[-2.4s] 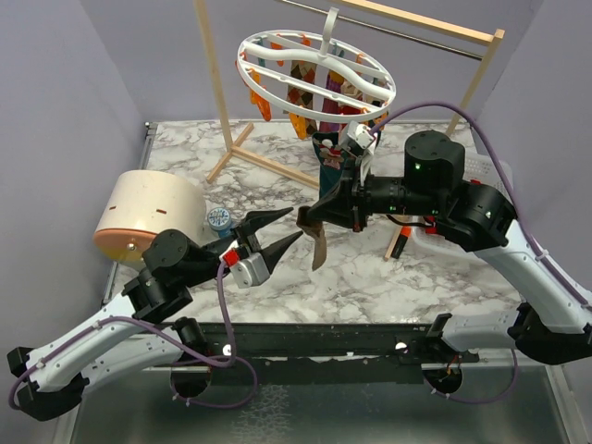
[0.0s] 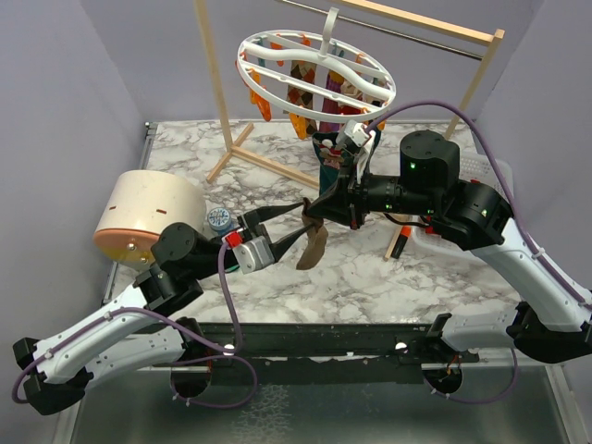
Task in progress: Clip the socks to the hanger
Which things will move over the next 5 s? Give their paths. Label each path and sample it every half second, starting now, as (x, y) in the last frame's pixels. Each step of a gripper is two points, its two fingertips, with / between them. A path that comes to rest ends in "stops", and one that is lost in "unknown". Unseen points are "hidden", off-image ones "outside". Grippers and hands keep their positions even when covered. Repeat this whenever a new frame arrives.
brown sock: (314, 238) (311, 235) (309, 233) (299, 248) (290, 234) (280, 221) (282, 226) (286, 220) (310, 199) (298, 197) (287, 196)
robot's left gripper: (305, 204)/(313, 222) (310, 214)/(310, 214) (300, 212)/(300, 212) (301, 212)/(301, 212) (286, 211)/(286, 211) (276, 197)/(276, 197) (275, 199)/(275, 199) (283, 196)/(283, 196) (315, 167)/(315, 167) (311, 162)/(311, 162) (285, 171)/(285, 171)
robot's right gripper: (308, 209)/(308, 209) (311, 207)/(311, 207) (316, 201)/(316, 201) (311, 208)/(318, 195) (327, 161)/(345, 149) (305, 130)/(326, 124) (340, 131)/(361, 130) (382, 122)/(404, 126) (389, 129)/(413, 130) (340, 134)/(369, 128) (313, 133)/(343, 127)

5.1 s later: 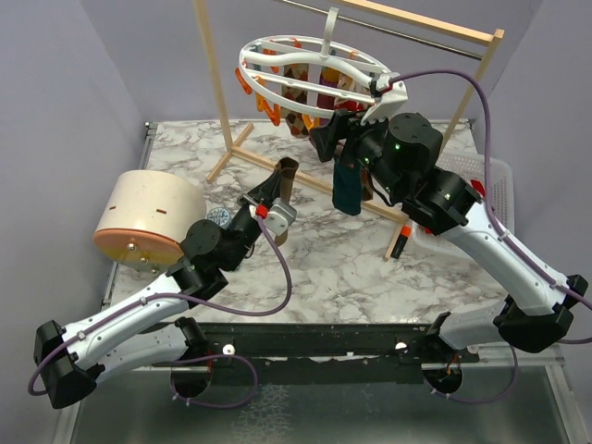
brown sock: (285, 196) (289, 201) (296, 196) (305, 186) (314, 175) (315, 167) stops
white round clip hanger: (317, 80) (322, 81) (324, 83) (323, 83) (321, 82) (322, 83) (322, 83) (323, 83) stops
robot's left gripper: (282, 170)/(282, 170) (283, 172)/(283, 172) (298, 170)/(298, 170) (309, 128)/(309, 128) (316, 115)/(316, 115) stops
robot's right gripper: (313, 128)/(342, 123) (355, 131)/(384, 132) (391, 124)/(422, 129) (395, 125)/(426, 130) (392, 129)/(424, 132) (358, 127)/(388, 121) (343, 126)/(373, 121) (339, 120)/(367, 116) (353, 121)/(371, 121) (375, 118)/(394, 119) (374, 112)/(397, 113)

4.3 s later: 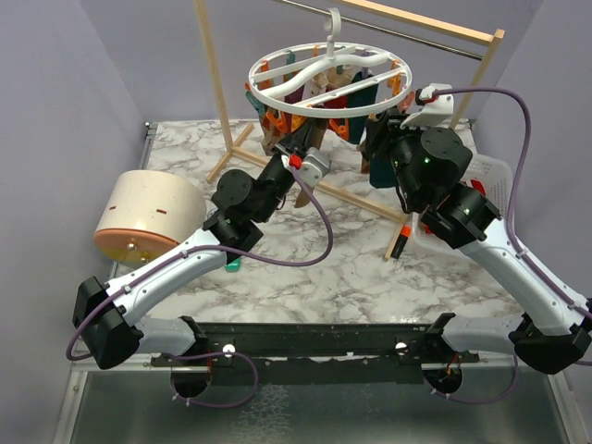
brown sock: (311, 164) (314, 164) (315, 163) (315, 164) (314, 164) (314, 164) (314, 164) (313, 166) (323, 176) (332, 180) (336, 179)
robot's left gripper: (313, 118)/(313, 118) (316, 117)/(316, 117) (317, 116)/(317, 116) (318, 115)/(318, 115) (317, 115)/(317, 115) (318, 115)/(318, 115) (318, 115)/(318, 115) (317, 116)/(317, 116) (323, 143)/(323, 143) (335, 150)/(335, 150) (340, 145)/(340, 145)
robot's right gripper: (369, 119)/(387, 120) (376, 115)/(397, 116) (367, 114)/(393, 114) (353, 115)/(385, 114) (353, 116)/(384, 114) (348, 121)/(378, 118) (349, 117)/(372, 115) (357, 116)/(367, 116) (357, 116)/(367, 116) (354, 118)/(363, 117) (353, 119)/(362, 118)

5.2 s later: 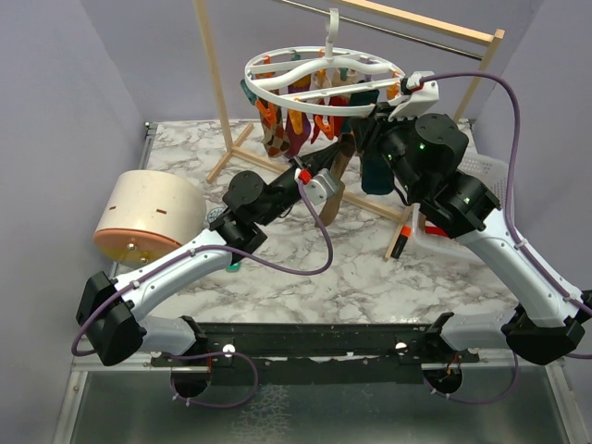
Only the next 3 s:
brown sock: (337, 180) (335, 177) (334, 179) (334, 178) (335, 177) (340, 174) (355, 170)
robot's left gripper: (341, 144)/(341, 144) (340, 144)/(340, 144) (341, 145)/(341, 145) (340, 145)/(340, 145) (340, 143)/(340, 143) (339, 137)/(339, 137) (325, 125)/(344, 151)
robot's right gripper: (353, 119)/(361, 118) (353, 119)/(362, 118) (353, 119)/(362, 118) (353, 121)/(362, 120) (352, 121)/(361, 120) (350, 123)/(359, 122) (350, 125)/(381, 123)

